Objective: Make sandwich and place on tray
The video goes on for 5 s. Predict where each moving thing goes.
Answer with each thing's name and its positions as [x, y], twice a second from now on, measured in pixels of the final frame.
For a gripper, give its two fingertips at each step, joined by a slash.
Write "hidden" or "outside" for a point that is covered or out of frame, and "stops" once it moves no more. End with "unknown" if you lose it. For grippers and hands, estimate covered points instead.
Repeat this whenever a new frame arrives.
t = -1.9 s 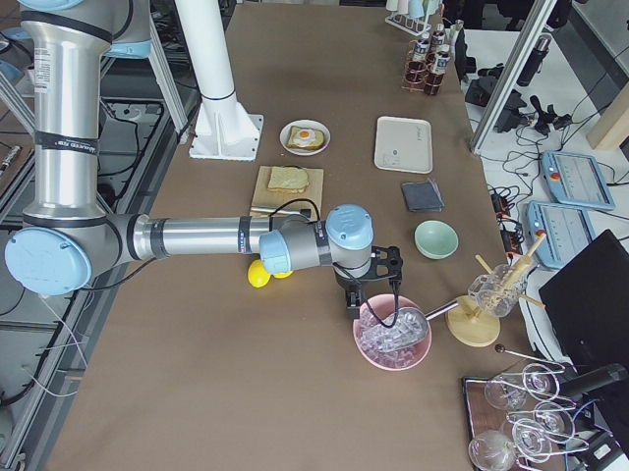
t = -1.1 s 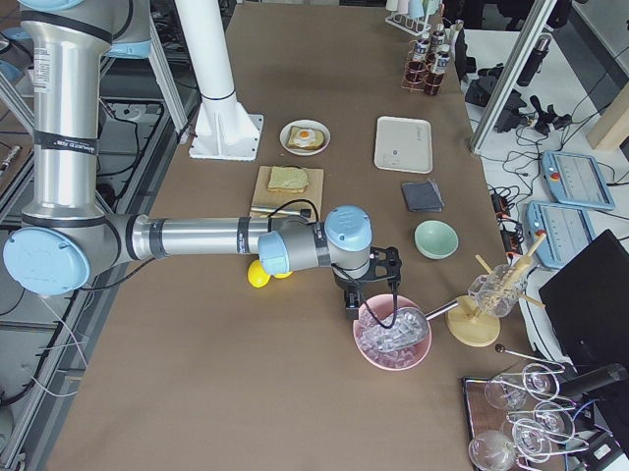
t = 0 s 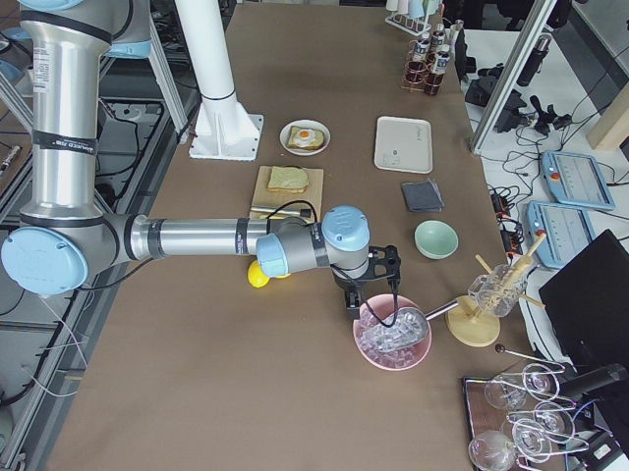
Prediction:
robot's left gripper: outside outside outside outside outside outside outside outside outside/[361, 4] [362, 6]/[360, 12] [360, 20]/[359, 26]
robot's right gripper: [353, 279]/[354, 312] [353, 278]/[356, 311] [354, 277]/[357, 310] [355, 276]/[357, 310] [354, 276]/[357, 310] [353, 276]/[356, 309] [357, 270]/[360, 303] [361, 244]/[367, 275] [360, 193]/[364, 220] [346, 166]/[349, 191] [322, 152]/[323, 175]

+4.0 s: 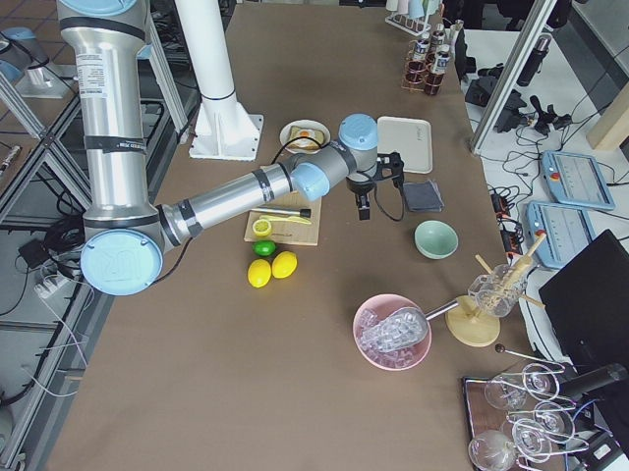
plain bread slice: hidden hidden [288, 180] [288, 180] [288, 180] [288, 180] [288, 180] [292, 171] [298, 160] [304, 147] [308, 137]
robot's left gripper: outside/[361, 4] [361, 7]/[360, 13] [359, 21]/[359, 28] [358, 27]/[358, 34] stops
robot's right gripper: [359, 190]/[363, 218] [344, 164]/[347, 189] [320, 151]/[321, 174] [301, 154]/[301, 175] [289, 166]/[289, 187] [287, 175]/[288, 195] [288, 184]/[289, 192] [292, 184]/[292, 187] [295, 169]/[295, 170] [304, 142]/[304, 143] [304, 133]/[304, 134]

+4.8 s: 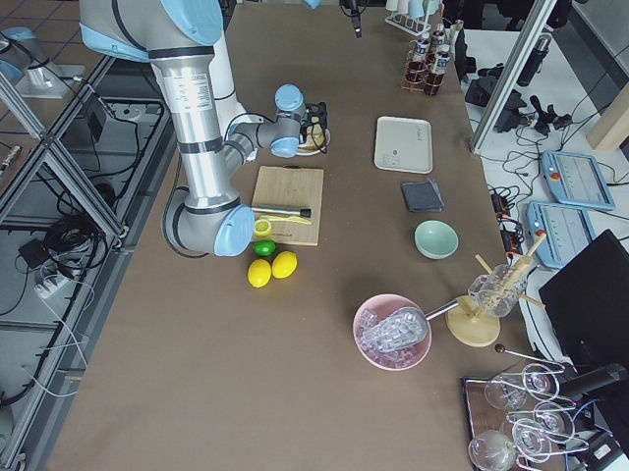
robot's left gripper: [359, 28]/[358, 35] [359, 29]/[358, 35] [359, 30]/[359, 36] [361, 30]/[361, 37] [362, 32]/[362, 37] [354, 47]/[356, 51] [339, 68]/[340, 72] [323, 86]/[324, 90] [316, 103]/[316, 106] [312, 113]/[311, 117] [307, 119]/[307, 122]
robot's right gripper: [304, 134]/[305, 135] [303, 136]/[303, 137] [305, 138]/[305, 139] [314, 124]/[315, 142] [335, 123]/[334, 146] [352, 139]/[349, 164] [354, 156]/[351, 182] [356, 163]/[352, 189] [358, 167]/[354, 193] stops

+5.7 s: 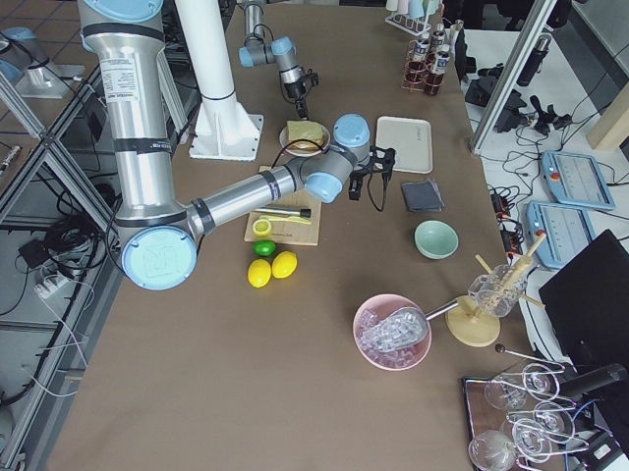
plain bread slice: [305, 131] [315, 124] [329, 118] [364, 119] [384, 122] [395, 125] [405, 129] stops
white plate with egg toast: [305, 137] [315, 132] [329, 127] [366, 127] [387, 129] [397, 133] [407, 136] stops
robot's left gripper: [308, 122]/[307, 124] [311, 121]/[311, 121] [329, 110]/[329, 110] [353, 113]/[353, 113] [384, 118]/[385, 118] [393, 123]/[393, 123] [394, 123]/[394, 123] [396, 120]/[399, 121] [397, 106]/[407, 108] [383, 86]/[393, 89] [367, 54]/[374, 59]
robot's right gripper: [361, 169]/[357, 195] [361, 170]/[356, 196] [361, 169]/[357, 195] [361, 169]/[357, 195] [361, 170]/[356, 196] [360, 171]/[355, 197] [360, 170]/[355, 196] [360, 168]/[356, 194] [361, 166]/[357, 192] [366, 169]/[361, 195] [375, 204]/[374, 232]

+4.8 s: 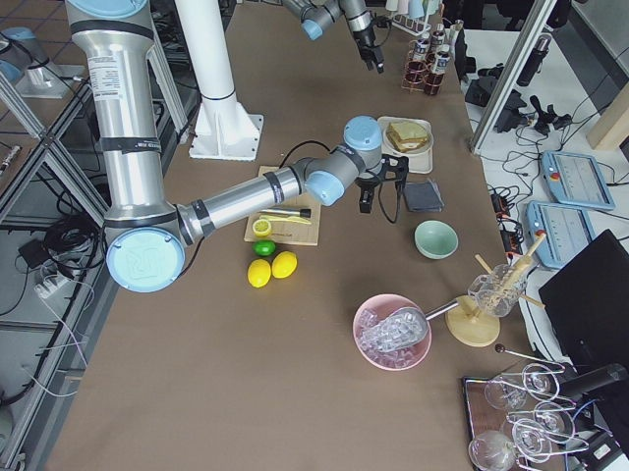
robot's left gripper: [371, 66]/[380, 70] [370, 30]/[374, 39] outside outside outside outside stops
robot's right gripper: [373, 185]/[369, 211] [376, 239]/[381, 267] [368, 276]/[376, 307] [352, 290]/[357, 323] [340, 297]/[344, 331] [336, 298]/[338, 332] [336, 296]/[338, 330] [339, 294]/[342, 328] stops

